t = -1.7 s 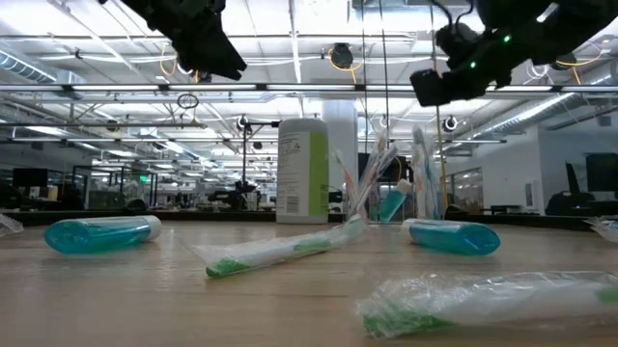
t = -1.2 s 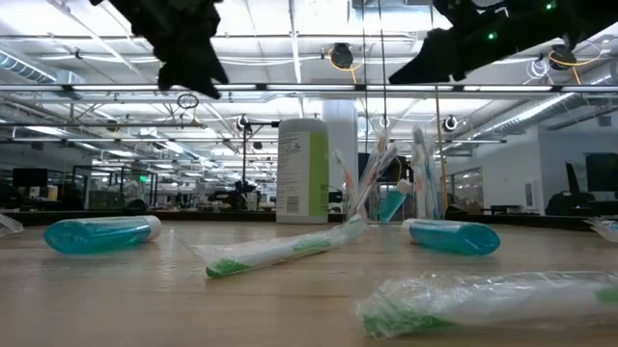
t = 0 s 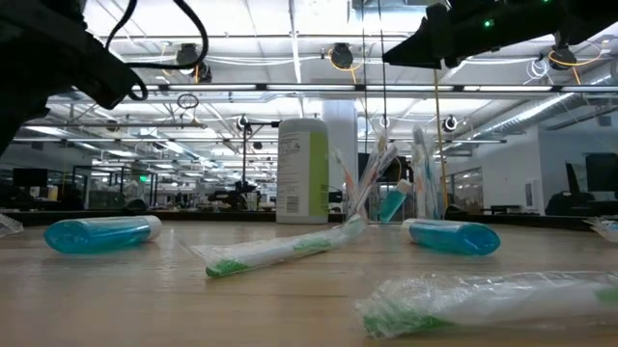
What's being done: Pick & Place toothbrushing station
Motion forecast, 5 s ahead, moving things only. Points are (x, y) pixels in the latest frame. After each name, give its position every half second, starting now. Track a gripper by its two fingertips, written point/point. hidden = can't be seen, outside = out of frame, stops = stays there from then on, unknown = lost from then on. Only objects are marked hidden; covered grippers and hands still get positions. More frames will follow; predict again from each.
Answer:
wrapped orange toothbrush: (6, 225) (6, 225) (9, 224) (64, 202) (216, 127) (267, 137) (318, 146) (359, 156) (363, 162) (367, 169) (370, 175)
robot's left gripper: outside outside outside (116, 202)/(119, 201) (263, 52)/(265, 49) (323, 43)/(324, 42) (362, 94)/(363, 93) (364, 113)/(365, 113) (358, 136)/(362, 136) (330, 122)/(343, 120) (315, 90)/(325, 86)
robot's right gripper: (385, 59)/(390, 62) (385, 35)/(393, 40) (386, 36)/(394, 42) (385, 41)/(393, 47) (384, 47)/(393, 53) (379, 64)/(387, 70) (381, 79)/(389, 84) (389, 111)/(397, 117) (387, 108)/(394, 116) (390, 109)/(396, 118) (398, 139)/(400, 152)

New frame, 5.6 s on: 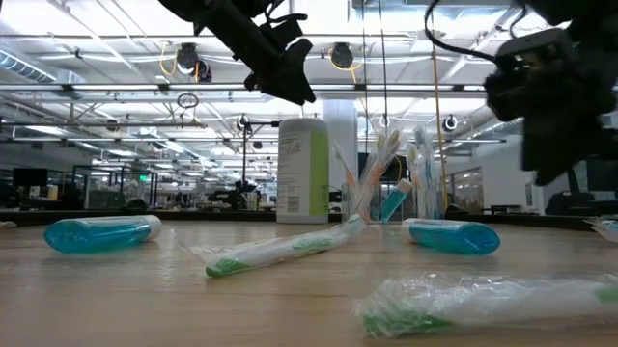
robot's left gripper: (305, 101)/(314, 98) (302, 103)/(311, 101) (301, 105)/(310, 103) (301, 105)/(310, 103) (301, 105)/(310, 103) (301, 105)/(310, 103) (301, 105)/(310, 103) (301, 105)/(310, 103) (273, 93)/(277, 89) (261, 73)/(265, 68) (229, 52)/(233, 44)
robot's right gripper: (533, 165)/(545, 178) outside outside outside outside outside outside outside outside outside outside

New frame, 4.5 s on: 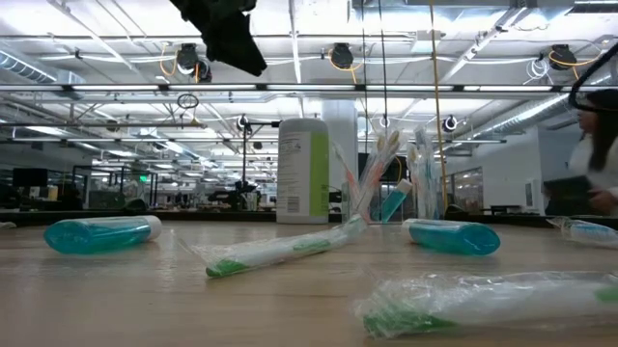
wrapped green toothbrush: hidden hidden hidden hidden hidden (423, 134) (423, 155) (425, 168) (427, 171) stops
robot's left gripper: (261, 73)/(265, 68) (229, 52)/(233, 44) (231, 59)/(235, 53) (233, 58)/(237, 51) (233, 58)/(237, 51) (232, 58)/(237, 52) (232, 58)/(236, 52) (232, 58)/(236, 52) (232, 59)/(237, 52) (234, 54)/(239, 45) (236, 48)/(240, 39)
robot's right gripper: outside outside outside (563, 203)/(563, 203) (445, 92)/(445, 92) (419, 114)/(419, 114) (419, 128)/(419, 128) (421, 142)/(421, 142) (431, 163)/(431, 163) (429, 163)/(437, 161) (434, 149)/(436, 162)

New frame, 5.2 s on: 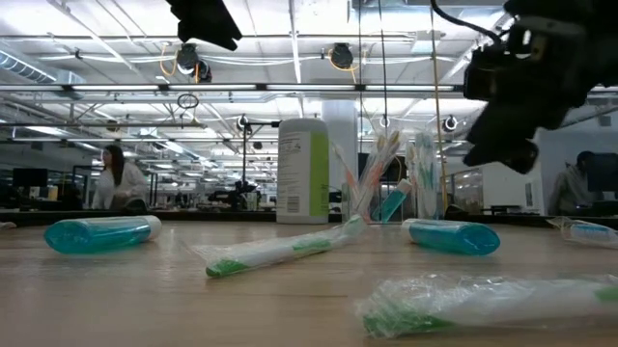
wrapped blue toothbrush: (599, 232) (599, 232) (599, 232) (593, 235) (541, 194) (420, 89) (421, 88) (421, 88) (422, 88) (417, 89) (411, 91)
robot's left gripper: (236, 48)/(240, 39) (245, 40)/(250, 30) (248, 36)/(254, 25) (248, 36)/(254, 25) (236, 37)/(241, 25) (211, 18)/(213, 8) (281, 59)/(281, 46) (371, 62)/(373, 48) (393, 71)/(399, 56) stops
robot's right gripper: (469, 138)/(467, 158) (600, 172)/(602, 192) outside outside/(616, 255) (581, 244)/(580, 244) (405, 47)/(405, 47) (392, 48)/(392, 48) (390, 52)/(390, 52) stops

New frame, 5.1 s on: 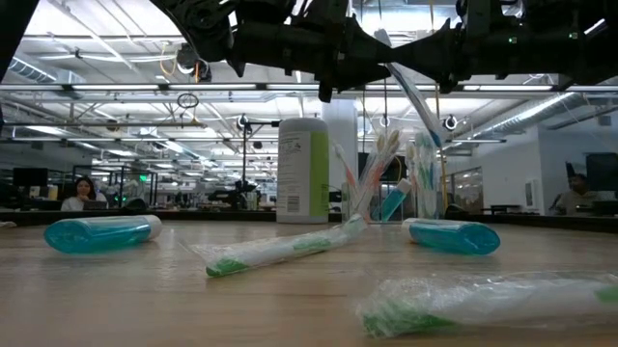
wrapped blue toothbrush: (410, 92) (393, 108) (375, 124) (360, 138) (351, 152) (351, 159) stops
large white and green bottle: (303, 171) (303, 171) (303, 171) (304, 171) (309, 171) (316, 171) stops
robot's left gripper: (391, 69)/(397, 55) (393, 64)/(394, 62) (375, 96)/(376, 96) (340, 94)/(340, 94) (346, 134)/(347, 133) (342, 146)/(345, 145) (344, 143)/(351, 140) (339, 152)/(346, 150) (291, 135)/(297, 132) (243, 133)/(246, 128) (238, 134)/(240, 127)
robot's right gripper: (390, 56)/(390, 56) (390, 59)/(390, 61) (394, 67)/(396, 74) (397, 74)/(398, 80) (397, 74)/(398, 80) (397, 73)/(398, 80) (397, 72)/(398, 79) (397, 73)/(398, 79) (397, 73)/(398, 80) (397, 73)/(398, 81) (366, 66)/(367, 77)

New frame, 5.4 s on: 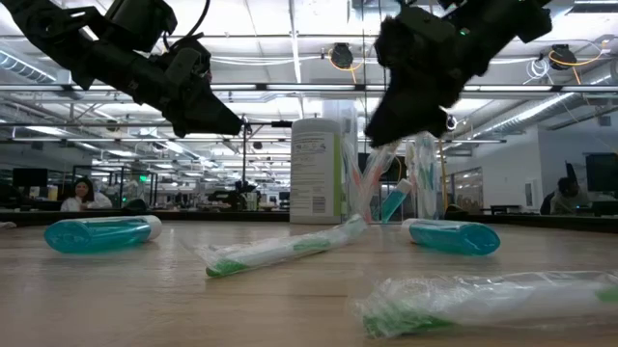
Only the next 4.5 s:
small blue mouthwash bottle: (451, 236) (451, 236) (453, 236) (456, 236) (445, 216) (388, 134) (388, 116) (395, 120) (393, 147) (396, 153)
robot's left gripper: (240, 130)/(242, 124) (241, 129)/(243, 123) (241, 129)/(243, 122) (241, 129)/(243, 122) (241, 129)/(243, 122) (242, 128)/(244, 121) (247, 116)/(249, 109) (249, 110)/(252, 103) stops
robot's right gripper: (369, 132)/(373, 143) (423, 189)/(434, 202) (418, 219)/(431, 231) (409, 228)/(420, 239) (399, 215)/(404, 222) (361, 105)/(366, 107) (370, 102)/(377, 101) (379, 102)/(386, 102) (381, 132)/(388, 133) (382, 139)/(389, 141)

